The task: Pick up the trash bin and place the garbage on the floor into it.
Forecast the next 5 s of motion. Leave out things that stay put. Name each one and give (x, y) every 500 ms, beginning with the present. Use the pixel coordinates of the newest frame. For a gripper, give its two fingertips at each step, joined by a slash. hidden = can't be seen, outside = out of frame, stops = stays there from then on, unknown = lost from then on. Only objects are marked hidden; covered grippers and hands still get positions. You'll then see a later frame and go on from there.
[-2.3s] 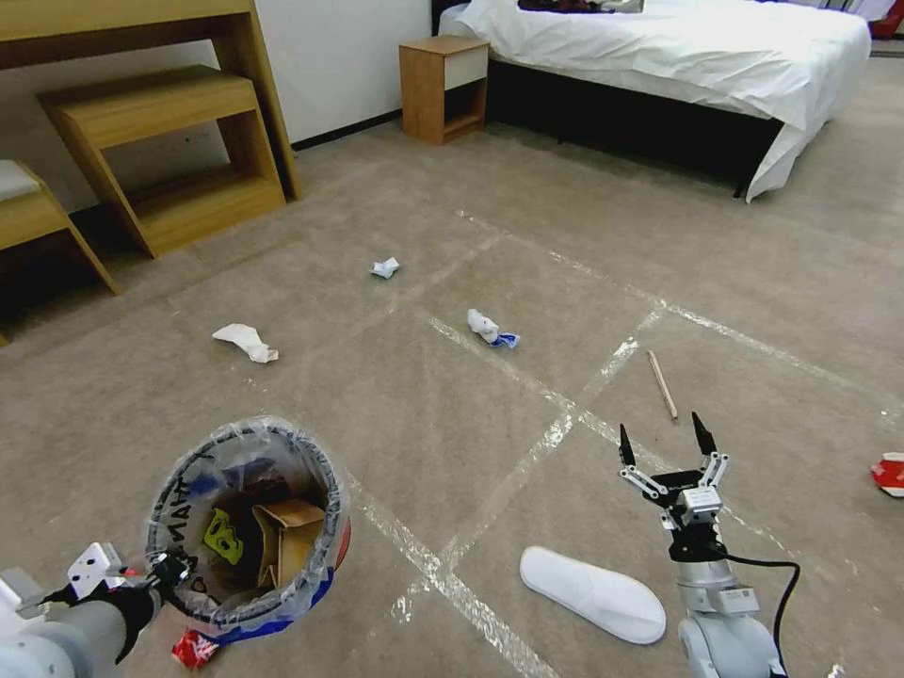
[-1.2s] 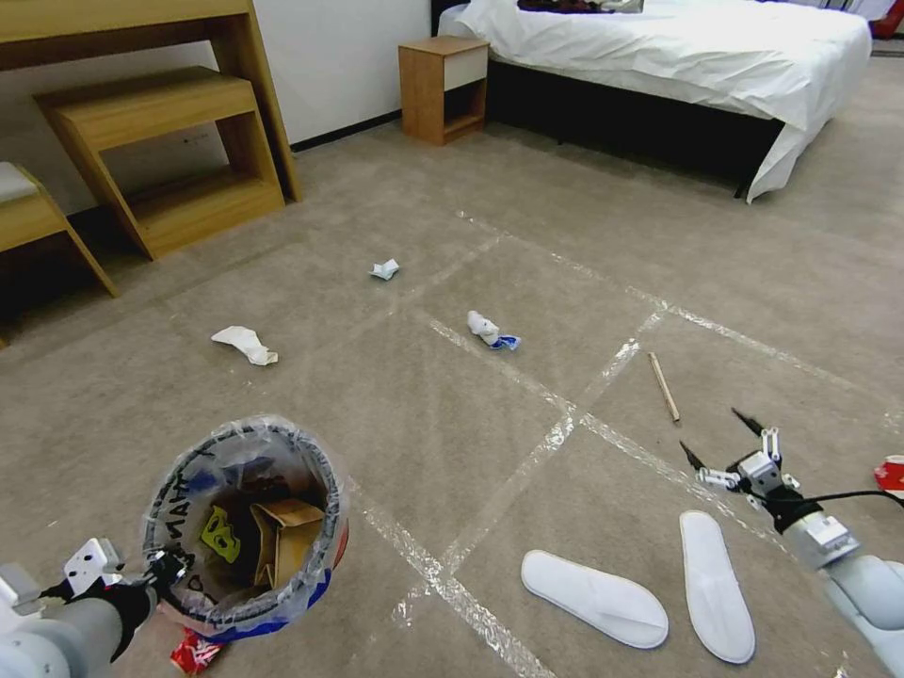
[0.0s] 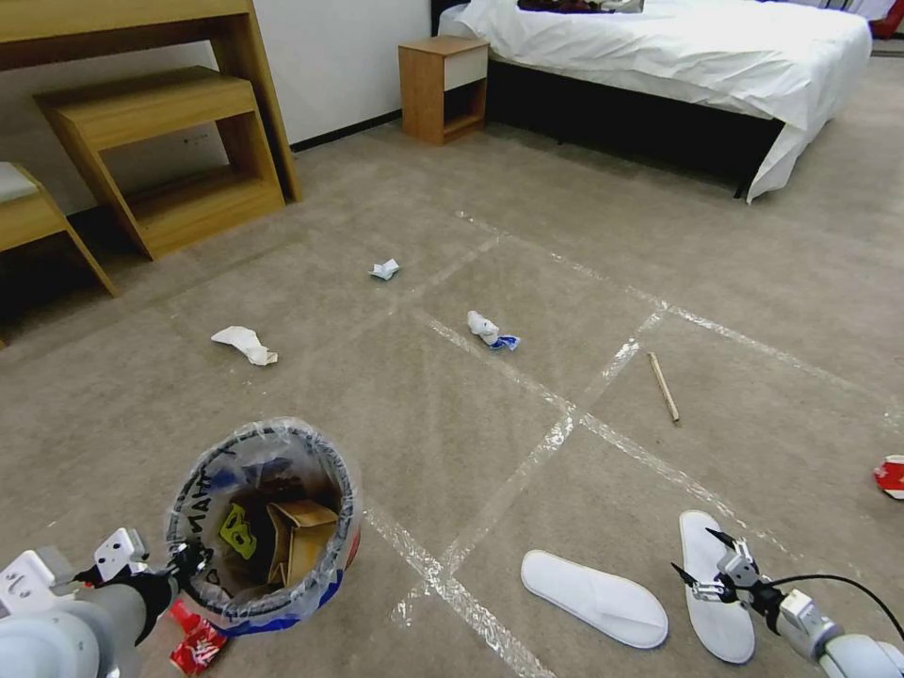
trash bin with plastic liner: (264, 525) (265, 528) (268, 531) (271, 530) (271, 528) (267, 529) (263, 530) (262, 531) (263, 535) (266, 539) (269, 544)
robot's left gripper: (210, 554)/(210, 554) (211, 555)/(211, 555) (215, 556)/(215, 555) (221, 556)/(221, 556) (216, 554)/(217, 554) (215, 552)/(216, 552) (210, 554)/(211, 554) (208, 555)/(208, 555) (208, 561)/(208, 560) (215, 567)/(215, 567) (215, 571)/(216, 571)
robot's right gripper: (709, 529)/(674, 564) (736, 550)/(694, 578) (734, 563)/(690, 586) (732, 571)/(687, 593) (736, 577)/(690, 598) (736, 558)/(690, 577) (739, 524)/(692, 541) (787, 541)/(737, 555) (793, 577)/(744, 597) (777, 604)/(726, 617) (765, 613)/(714, 622)

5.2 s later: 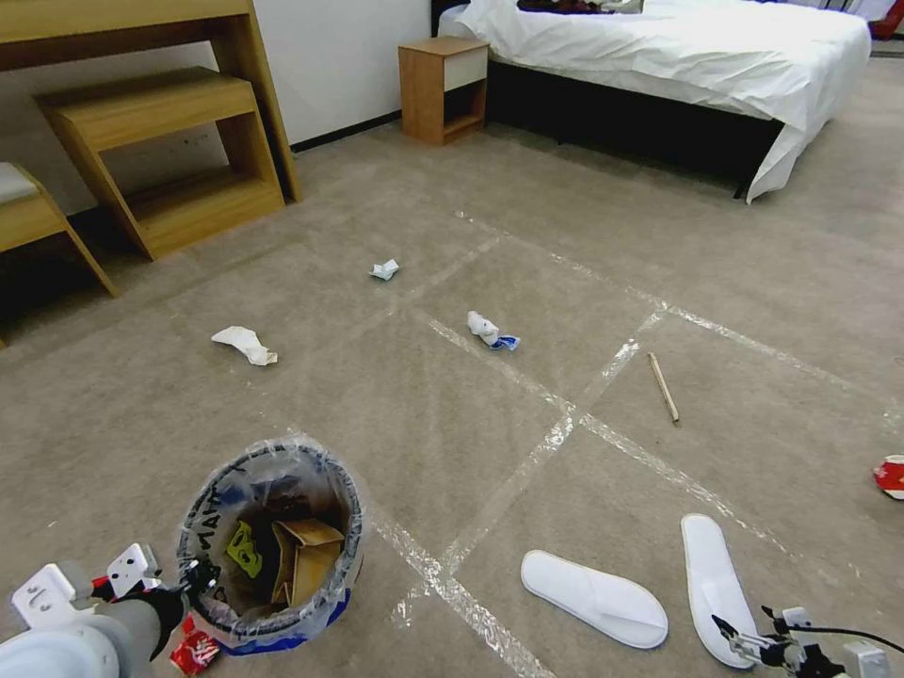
trash bin with plastic liner: (270, 545) (269, 545) (267, 545) (267, 546) (267, 544) (262, 536) (260, 533) (258, 529) (260, 525) stops
white slipper: (719, 592) (715, 589) (712, 587) (705, 579) (703, 564) (699, 503) (646, 414) (593, 325) (497, 285) (348, 321) (235, 373)
robot's left gripper: (217, 572)/(218, 572) (216, 572)/(216, 572) (215, 573)/(215, 573) (214, 572)/(214, 572) (215, 570)/(215, 570) (206, 561)/(206, 561) (199, 558)/(200, 558) (201, 556)/(201, 555) (206, 552)/(207, 552) stops
robot's right gripper: (766, 609)/(715, 617) (758, 607)/(708, 613) (737, 607)/(696, 613) (712, 601)/(694, 604) (702, 598)/(700, 598) (718, 512)/(716, 512) (711, 364)/(709, 364) (613, 285)/(612, 287) (523, 315)/(522, 317) (407, 346)/(406, 348) (282, 398)/(281, 401)

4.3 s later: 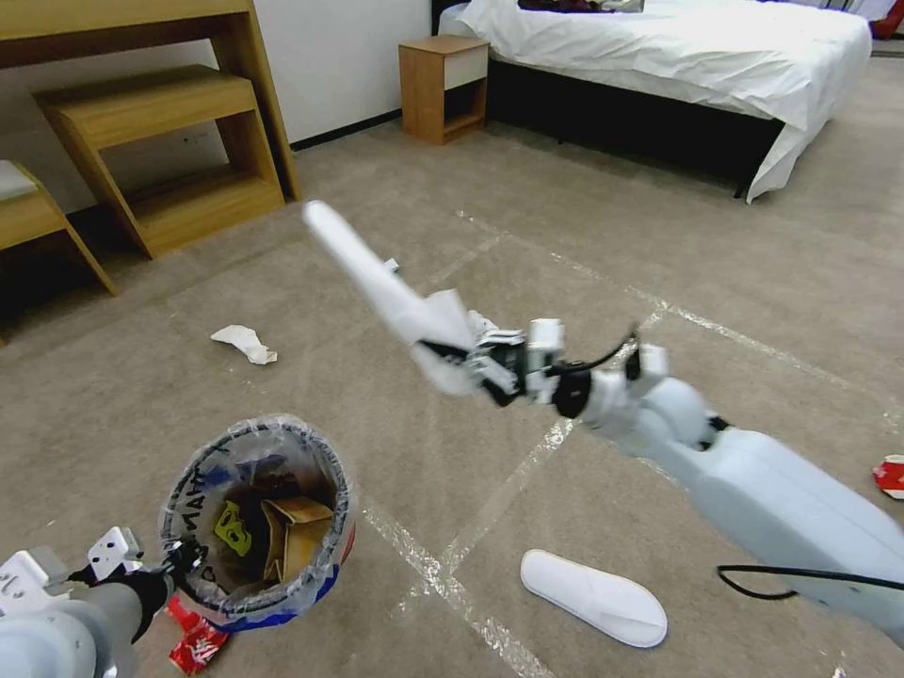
white slipper: (403, 305) (266, 346) (189, 414) (155, 464) (177, 476) (184, 465) (214, 483) (263, 525) stops
robot's right gripper: (437, 334)/(437, 336) (343, 360)/(342, 363) (220, 441)/(219, 444) (209, 489)/(209, 492) (231, 495)/(230, 497) (237, 486)/(237, 489) (237, 460)/(226, 503) (250, 443)/(233, 519) (254, 395)/(235, 471) (410, 194)/(376, 251) (580, 255)/(544, 296)

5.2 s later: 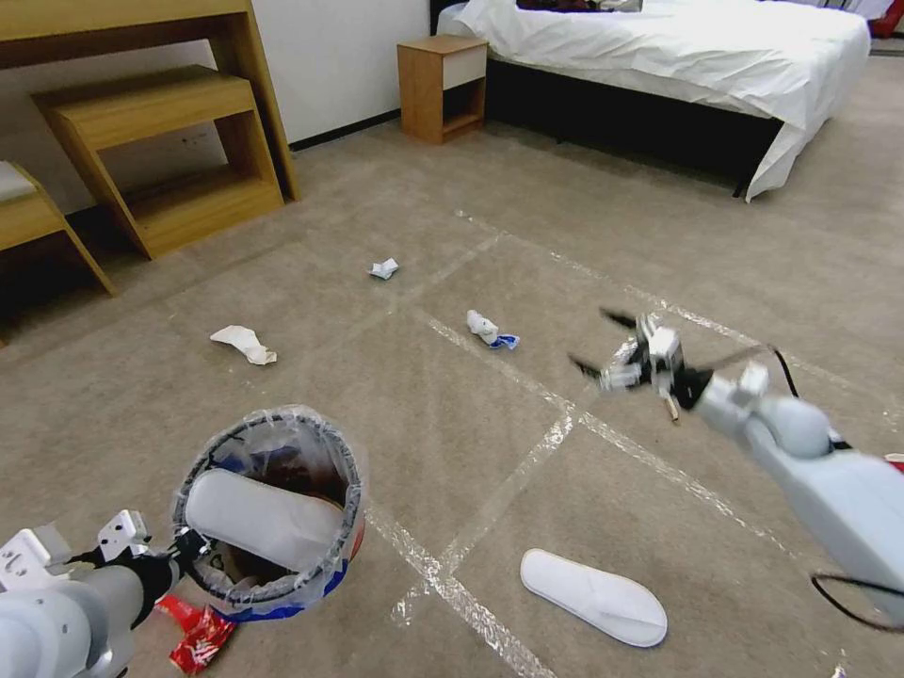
trash bin with plastic liner: (270, 514) (271, 517) (272, 519) (273, 523) (274, 524) (273, 524) (275, 526) (280, 527) stops
white slipper: (266, 520) (268, 523) (268, 526) (270, 528) (271, 530) (270, 531) (272, 533) (277, 534) stops
robot's left gripper: (216, 539)/(216, 538) (217, 541)/(217, 540) (218, 544)/(218, 544) (218, 547)/(219, 547) (220, 549)/(220, 549) (221, 550)/(221, 549) (224, 552)/(224, 551) (229, 553)/(229, 552) stops
robot's right gripper: (604, 316)/(572, 361) (605, 439)/(587, 487) (615, 480)/(595, 524) (648, 502)/(636, 553) (671, 524)/(672, 587) (648, 544)/(652, 609) (636, 559)/(636, 622) (635, 563)/(631, 625) (635, 584)/(631, 647) (636, 595)/(631, 656) (644, 585)/(636, 643)

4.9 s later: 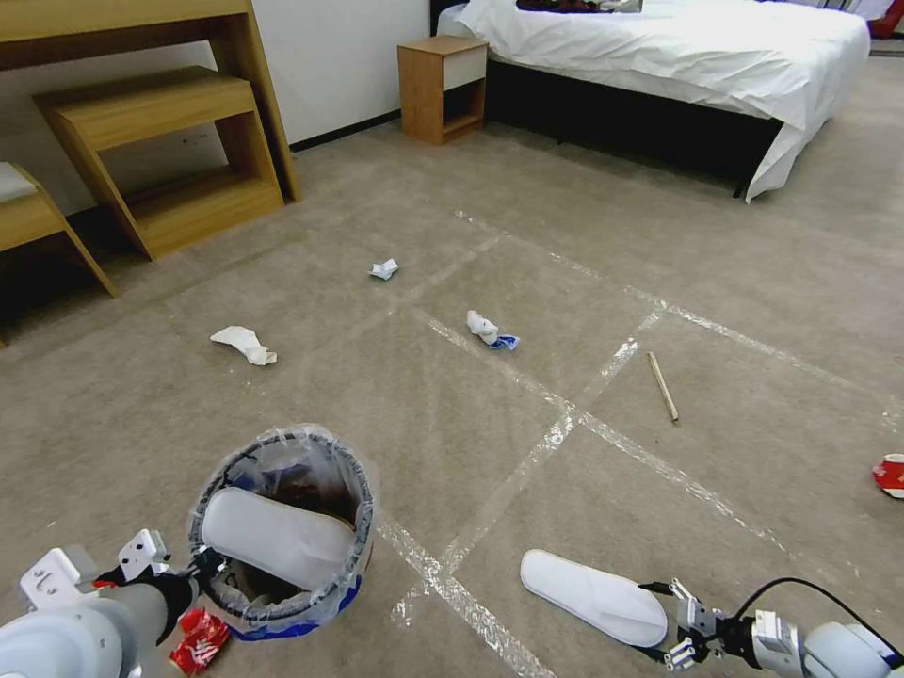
white slipper: (596, 597) (593, 597) (590, 597) (588, 596) (586, 577) (584, 557) (588, 505) (584, 389) (531, 290) (393, 284) (219, 364)
robot's right gripper: (642, 586)/(635, 645) (638, 585)/(629, 642) (616, 588)/(606, 643) (599, 598)/(592, 634) (587, 596)/(586, 602) (582, 575)/(582, 575) (593, 524)/(593, 525) (589, 414)/(589, 414) (548, 296)/(548, 297) (426, 319)/(426, 319) (258, 402)/(258, 402)

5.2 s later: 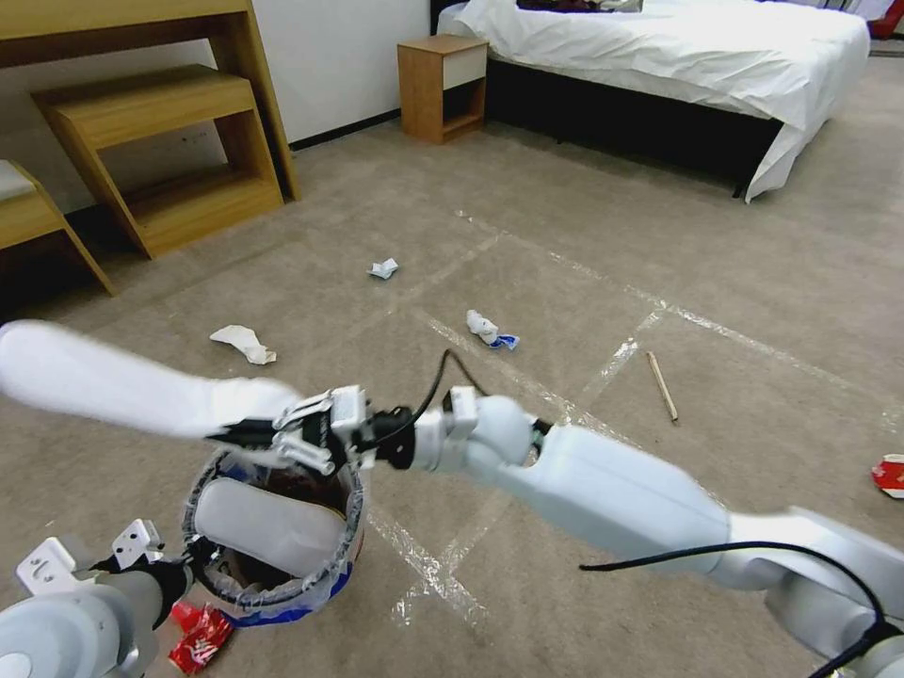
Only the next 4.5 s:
white slipper: (150, 395) (170, 421) (190, 446) (209, 475) (220, 517) (229, 506) (251, 499) (263, 499) stops
robot's right gripper: (223, 429)/(223, 429) (187, 491)/(187, 491) (215, 505)/(215, 506) (243, 503)/(243, 504) (237, 504)/(229, 534) (245, 479)/(226, 552) (247, 446)/(223, 535) (297, 340)/(267, 420) (482, 238)/(434, 281) (658, 271)/(592, 288)

